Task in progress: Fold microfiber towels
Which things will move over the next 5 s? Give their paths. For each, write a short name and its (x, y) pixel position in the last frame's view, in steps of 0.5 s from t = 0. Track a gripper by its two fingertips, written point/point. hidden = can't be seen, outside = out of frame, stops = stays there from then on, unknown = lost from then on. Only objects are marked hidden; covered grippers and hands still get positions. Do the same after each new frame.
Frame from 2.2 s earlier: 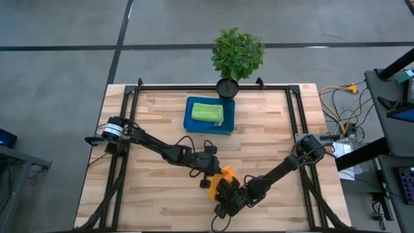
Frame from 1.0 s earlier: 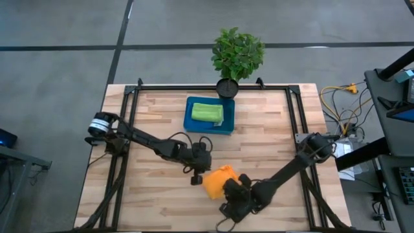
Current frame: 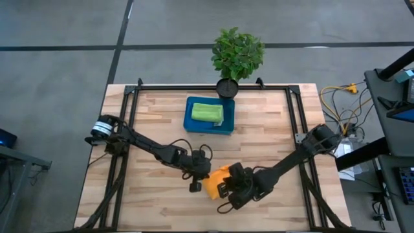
robot's left gripper: (209, 177)/(209, 177) (209, 179)/(209, 179) (210, 180)/(210, 180) (208, 182)/(208, 182) (208, 182)/(208, 182) (208, 182)/(208, 182) (210, 176)/(210, 176) (209, 189)/(209, 189) (207, 194)/(207, 194) (215, 184)/(208, 194) (220, 183)/(213, 194)
robot's right gripper: (223, 179)/(223, 179) (231, 182)/(231, 182) (225, 187)/(225, 187) (228, 178)/(228, 178) (226, 170)/(226, 170) (228, 167)/(228, 167) (242, 187)/(242, 187) (239, 172)/(239, 172) (236, 191)/(236, 190) (233, 201)/(230, 190) (232, 197)/(229, 187)

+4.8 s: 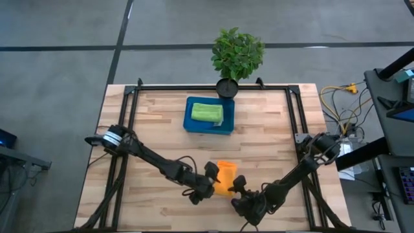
orange microfiber towel: (225, 178) (224, 179) (223, 179) (222, 179) (219, 179) (216, 178) (217, 179) (218, 180) (217, 175) (218, 170) (215, 156)
robot's left gripper: (220, 182)/(213, 193) (218, 186)/(212, 198) (221, 183)/(216, 195) (226, 182)/(222, 195) (218, 181)/(218, 184) (215, 181)/(215, 181) (214, 177)/(214, 177) (216, 176)/(216, 176) (217, 174)/(217, 175) (204, 152)/(205, 160) (182, 126)/(187, 135)
robot's right gripper: (231, 198)/(228, 187) (231, 193)/(230, 186) (230, 189)/(230, 189) (226, 188)/(226, 187) (227, 187)/(227, 187) (228, 186)/(229, 183) (226, 188)/(226, 178) (221, 181)/(222, 170) (220, 172)/(221, 169) (222, 166)/(222, 166) (219, 153)/(219, 152)

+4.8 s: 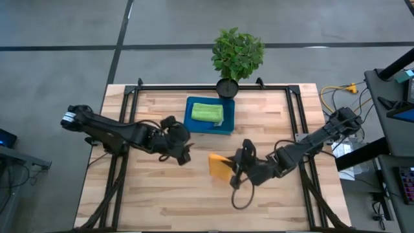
orange microfiber towel: (221, 168) (206, 140) (197, 124) (190, 112) (188, 113) (185, 114) (185, 115) (192, 116) (198, 118) (204, 119) (205, 119)
robot's left gripper: (191, 134)/(195, 143) (177, 123)/(182, 132) (173, 122)/(178, 131) (173, 121)/(177, 131) (173, 120)/(177, 129) (171, 119)/(175, 128) (170, 117)/(174, 127) (169, 118)/(173, 127) (171, 118)/(175, 127) stops
robot's right gripper: (222, 160)/(222, 159) (215, 134)/(215, 134) (197, 107)/(197, 107) (200, 104)/(200, 104) (187, 100)/(187, 100) (177, 103)/(177, 103) (195, 107)/(195, 107) (209, 112)/(209, 112) (214, 115)/(214, 115) (218, 117)/(218, 117) (219, 117)/(223, 118)

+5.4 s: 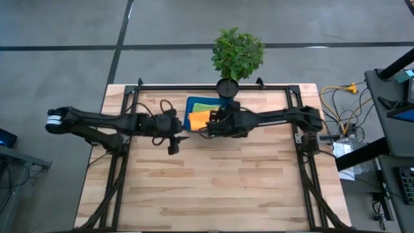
robot's left gripper: (187, 128)/(188, 136) (195, 133)/(195, 133) (199, 127)/(199, 127) (197, 123)/(197, 123) (195, 120)/(195, 120) (197, 115)/(197, 115) (191, 108)/(191, 108) (189, 106)/(189, 106) (196, 93)/(196, 93) (158, 79)/(158, 79) (145, 91)/(145, 91)
robot's right gripper: (226, 110)/(231, 110) (231, 108)/(232, 108) (230, 117)/(230, 117) (205, 125)/(205, 125) (216, 125)/(216, 125) (217, 127)/(217, 127) (214, 129)/(214, 129) (214, 146)/(214, 146) (228, 97)/(228, 97) (296, 80)/(296, 80) (318, 89)/(318, 89)

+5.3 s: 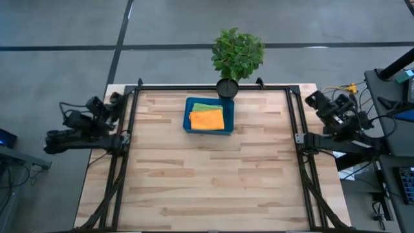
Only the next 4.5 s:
robot's left gripper: (139, 97)/(139, 97) (149, 106)/(149, 106) (159, 118)/(159, 118) (165, 129)/(165, 129) (166, 133)/(166, 133) stops
robot's right gripper: (317, 93)/(317, 93) (295, 103)/(295, 103) (287, 109)/(287, 109) (270, 118)/(270, 118) (262, 126)/(262, 126) stops

